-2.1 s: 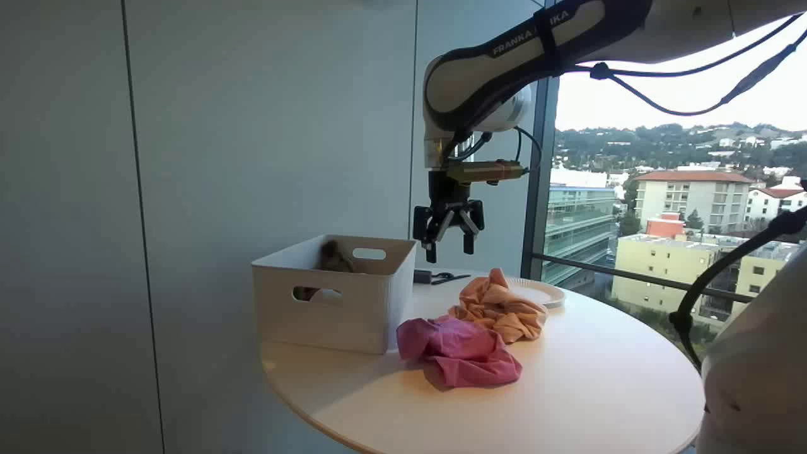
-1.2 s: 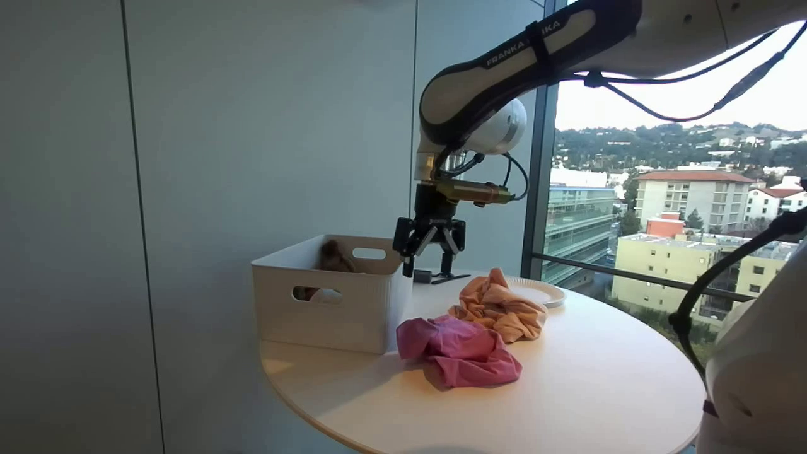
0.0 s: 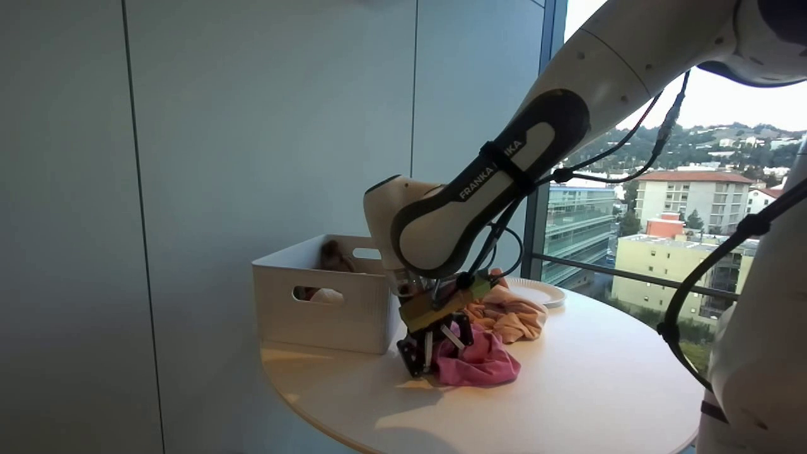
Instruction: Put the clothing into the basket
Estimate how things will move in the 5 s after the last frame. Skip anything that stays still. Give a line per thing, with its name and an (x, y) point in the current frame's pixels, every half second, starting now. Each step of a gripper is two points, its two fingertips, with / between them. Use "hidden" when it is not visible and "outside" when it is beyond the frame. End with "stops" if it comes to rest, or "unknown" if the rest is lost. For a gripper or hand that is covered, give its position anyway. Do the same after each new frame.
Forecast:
pink cloth: (467, 353) (477, 352) (513, 328) (531, 290) (468, 269) (400, 250) (381, 249) (385, 253) (395, 259) (398, 264) (399, 266)
gripper: (452, 369)/(442, 376) (459, 355)/(455, 357) (521, 307)/(517, 309) (543, 263)/(539, 264) (484, 207)/(480, 208) (404, 217)/(402, 218) (367, 246)/(365, 248) (405, 227)/(404, 229) (416, 240)/(409, 250) (431, 217)/(409, 246) (448, 196)/(413, 218)

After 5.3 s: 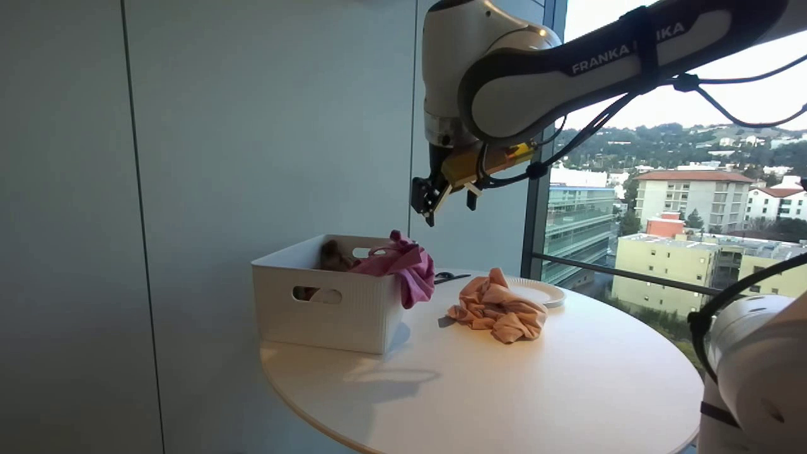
gripper: (468, 207)/(430, 222) (484, 244)/(449, 259) (509, 253)/(473, 267) (523, 280)/(487, 292) (515, 300)/(493, 307) (504, 273)/(500, 275) (510, 247)/(497, 252) (513, 260)/(482, 271) (496, 284)/(465, 291) (484, 297)/(470, 300) (477, 281)/(475, 281)

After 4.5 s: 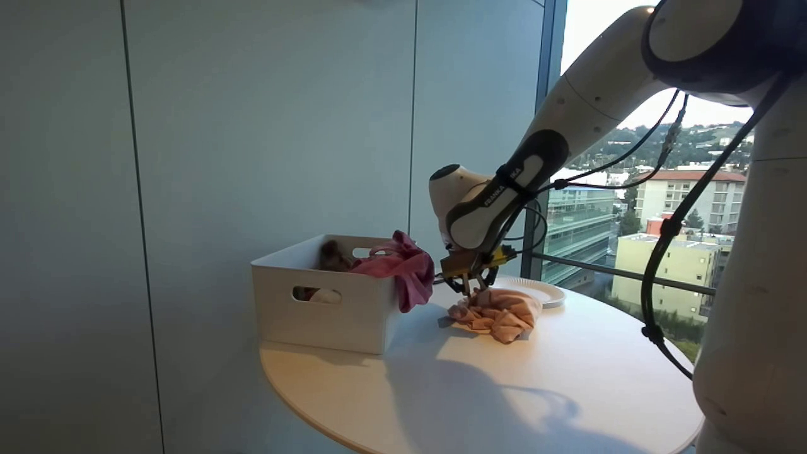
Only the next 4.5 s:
peach cloth: (494, 313) (489, 305) (485, 288) (482, 263) (455, 251) (415, 254) (408, 271) (410, 275) stops
gripper: (484, 296)/(471, 300) (476, 279)/(475, 280) (484, 243)/(482, 243) (483, 184)/(481, 185) (442, 165)/(441, 166) (378, 159)/(377, 160) (355, 189)/(341, 197) (391, 178)/(362, 197) (441, 214)/(407, 235) (468, 255)/(430, 274)

